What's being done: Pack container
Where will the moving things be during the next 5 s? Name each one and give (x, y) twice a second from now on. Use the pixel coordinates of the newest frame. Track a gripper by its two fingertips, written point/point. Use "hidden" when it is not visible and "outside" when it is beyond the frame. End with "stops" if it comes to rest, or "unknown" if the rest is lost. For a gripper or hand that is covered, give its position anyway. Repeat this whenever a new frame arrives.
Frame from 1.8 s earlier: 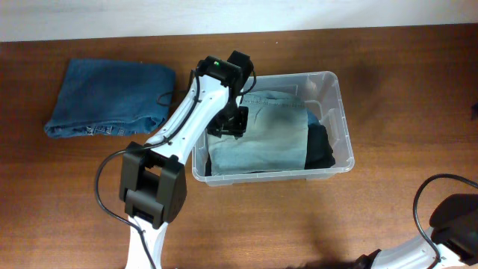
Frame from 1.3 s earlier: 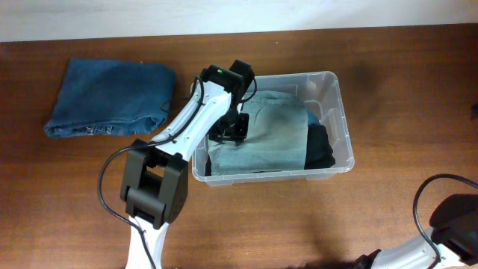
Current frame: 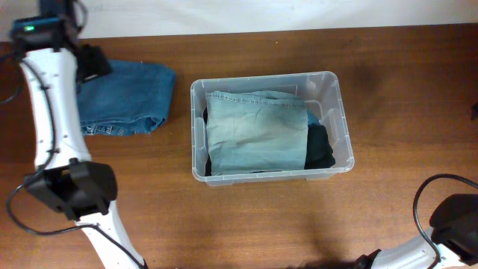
folded dark blue jeans: (112, 98) (112, 98) (112, 98) (112, 98) (113, 98) (114, 99) (122, 98) (125, 99) (126, 102) stops
robot's left gripper: (58, 91)/(97, 74) (59, 92)/(95, 75) (51, 86)/(88, 72) (21, 107)/(55, 90) (49, 118)/(74, 102) (59, 128)/(83, 111) (73, 130)/(96, 113) (73, 127)/(95, 110) (80, 136)/(100, 118) (55, 136)/(75, 116) (77, 118)/(94, 101)

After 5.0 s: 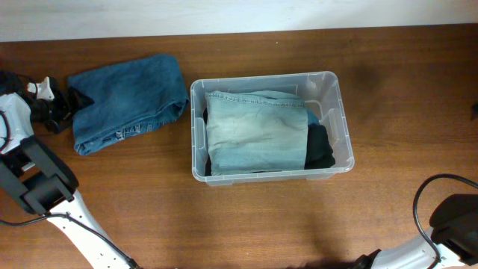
folded dark blue jeans: (126, 102) (126, 102) (140, 98) (139, 98) (114, 87) (69, 49) (198, 36) (265, 70) (307, 74) (323, 75) (334, 80)
robot's left gripper: (77, 118)/(94, 101) (84, 117)/(98, 98) (100, 113)/(104, 105) (102, 110)/(102, 109) (66, 83)/(67, 82) (62, 34)/(63, 33) (161, 8)/(163, 7) (263, 49)/(267, 49) (313, 52)/(317, 51) (332, 59)/(335, 58) (343, 60)/(347, 59)

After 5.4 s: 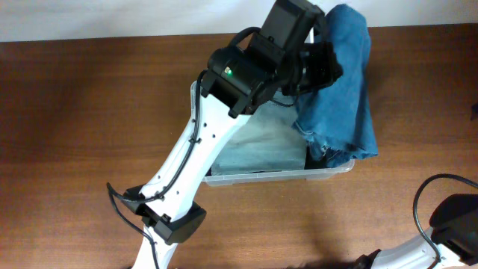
folded dark blue jeans: (336, 91) (312, 101) (272, 123) (263, 129) stops
robot's left gripper: (335, 74)/(338, 73) (284, 82)/(288, 81) (240, 93)/(263, 85) (224, 84)/(247, 80) (221, 137)/(221, 137) (215, 158)/(215, 158) (219, 115)/(219, 115) (215, 109)/(215, 109) (216, 113)/(216, 113) (236, 107)/(236, 107) (275, 133)/(275, 133)

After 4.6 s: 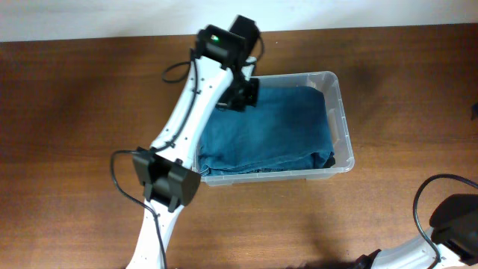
robot's left gripper: (247, 112)/(247, 112) (276, 137)/(276, 137) (279, 139)/(279, 139) (307, 114)/(307, 114) (312, 134)/(312, 134) (313, 109)/(313, 109) (309, 109)/(309, 109) (306, 113)/(306, 113) (288, 128)/(288, 128) (313, 150)/(313, 150) (309, 161)/(309, 161)

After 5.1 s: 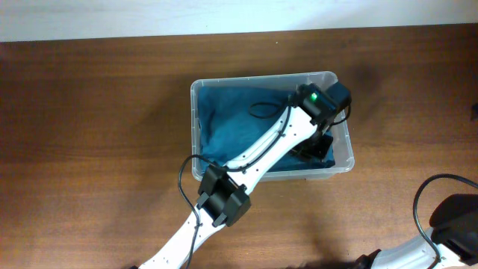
robot's left gripper: (309, 159)/(309, 159) (289, 125)/(289, 125) (240, 162)/(240, 162) (236, 167)/(236, 167) (212, 164)/(212, 164) (212, 174)/(212, 174) (216, 138)/(216, 138) (211, 109)/(211, 109) (210, 116)/(210, 116) (211, 120)/(211, 120) (244, 111)/(244, 111)

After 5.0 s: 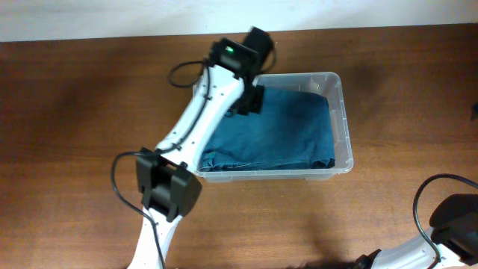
robot's left gripper: (244, 111)/(244, 111) (268, 133)/(268, 133) (263, 100)/(263, 100) (258, 105)/(258, 105) (236, 89)/(261, 94) (186, 73)/(236, 79) (104, 173)/(161, 176) (124, 200)/(166, 198) (129, 197)/(174, 202) (137, 176)/(179, 180) (129, 166)/(171, 170)

